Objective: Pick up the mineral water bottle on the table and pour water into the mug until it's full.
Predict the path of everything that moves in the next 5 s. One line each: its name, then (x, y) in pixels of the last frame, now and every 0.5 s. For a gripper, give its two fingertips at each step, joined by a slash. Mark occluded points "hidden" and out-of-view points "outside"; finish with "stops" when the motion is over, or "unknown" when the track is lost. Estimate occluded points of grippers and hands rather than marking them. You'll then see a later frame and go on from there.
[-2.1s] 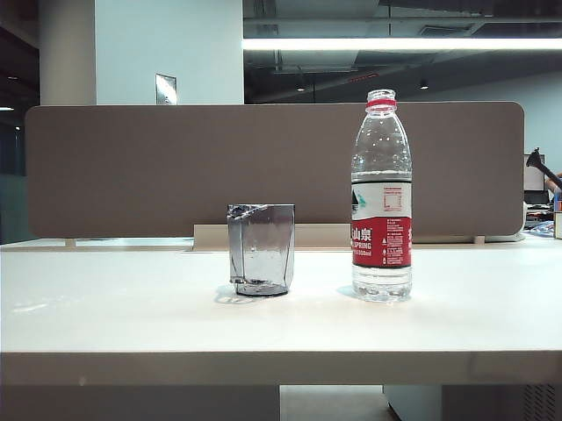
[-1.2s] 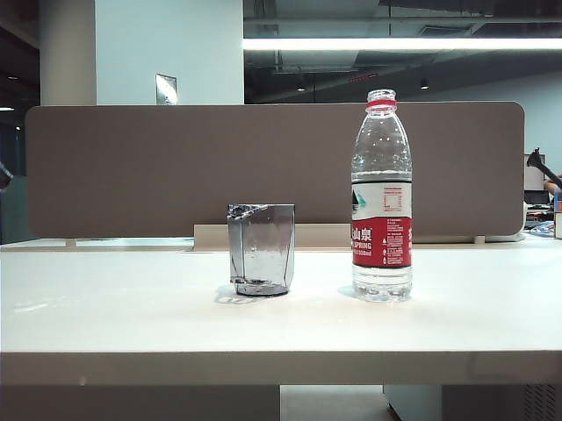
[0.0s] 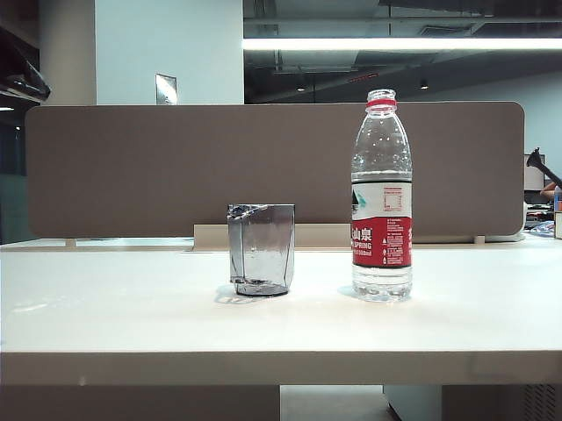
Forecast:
robot's right gripper: outside outside outside outside (505, 57)/(510, 58) (509, 165)/(514, 165) (480, 162)/(485, 162) (504, 185)/(510, 186) (431, 177)/(448, 177) (395, 228)/(464, 234) (362, 232)/(426, 239)

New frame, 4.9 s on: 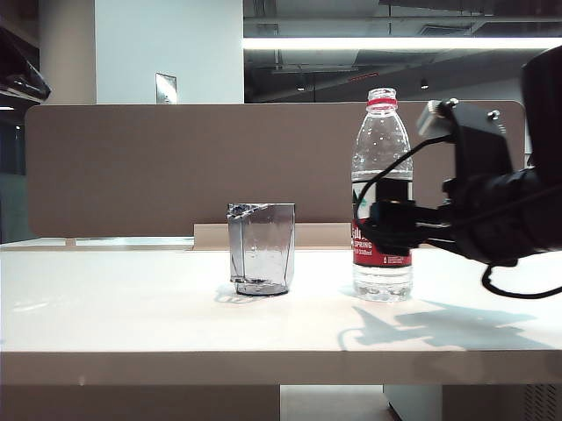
clear water bottle with red label: (382, 198) (373, 198) (365, 198) (367, 198) (374, 198) (378, 198) (376, 198) (366, 202) (370, 213) (369, 203) (371, 207)
robot's right gripper: (366, 231)/(430, 239) (343, 228)/(404, 233) (329, 237)/(388, 241) (324, 234)/(381, 237) (341, 229)/(394, 233) (355, 227)/(390, 229) (355, 229)/(387, 226) (358, 235)/(387, 220) (373, 244)/(393, 218) (380, 231)/(396, 203) (386, 233)/(394, 202)

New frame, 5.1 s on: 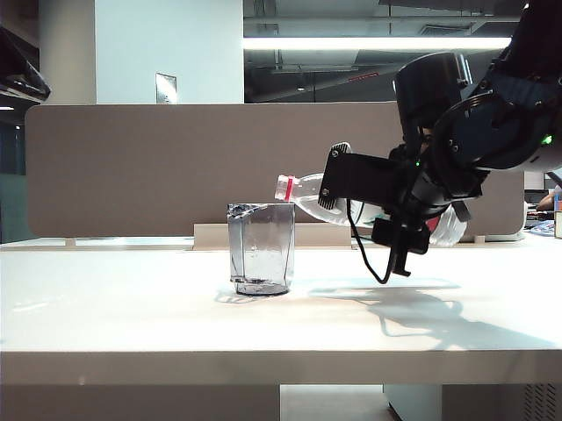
clear water bottle with red label: (371, 208) (375, 178) (376, 167) (379, 166) (384, 163) (385, 160) (385, 157) (383, 156) (380, 154) (382, 148) (385, 162)
robot's right gripper: (388, 231)/(395, 199) (391, 190)/(397, 158) (394, 184)/(396, 151) (396, 184)/(396, 151) (403, 179)/(403, 147) (405, 175)/(403, 143) (405, 174)/(402, 142) (404, 172)/(401, 141) (399, 171)/(398, 140) (393, 170)/(402, 141) (367, 188)/(397, 184)

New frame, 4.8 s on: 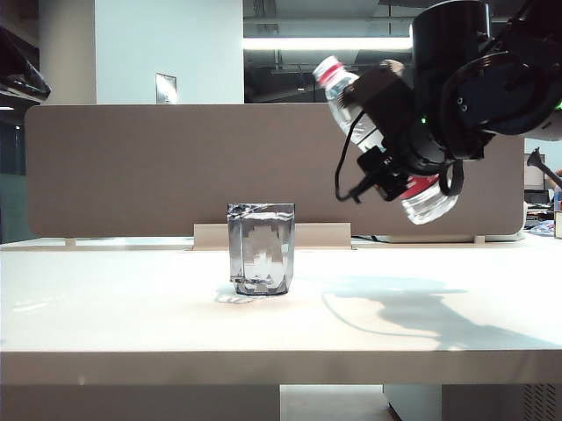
clear water bottle with red label: (385, 143) (385, 183) (381, 191) (376, 198) stops
robot's right gripper: (382, 173)/(406, 155) (362, 213)/(392, 213) (355, 228)/(384, 229) (337, 236)/(396, 237) (366, 231)/(429, 226) (468, 186)/(469, 186) (495, 166)/(495, 166) (543, 205)/(543, 205) outside outside outside

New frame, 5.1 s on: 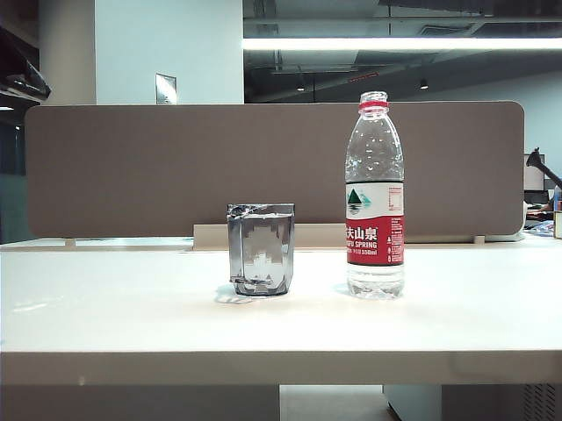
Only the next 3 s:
robot's left gripper: (47, 96)/(47, 96) (47, 96)/(47, 96) (7, 52)/(7, 52) outside outside outside outside

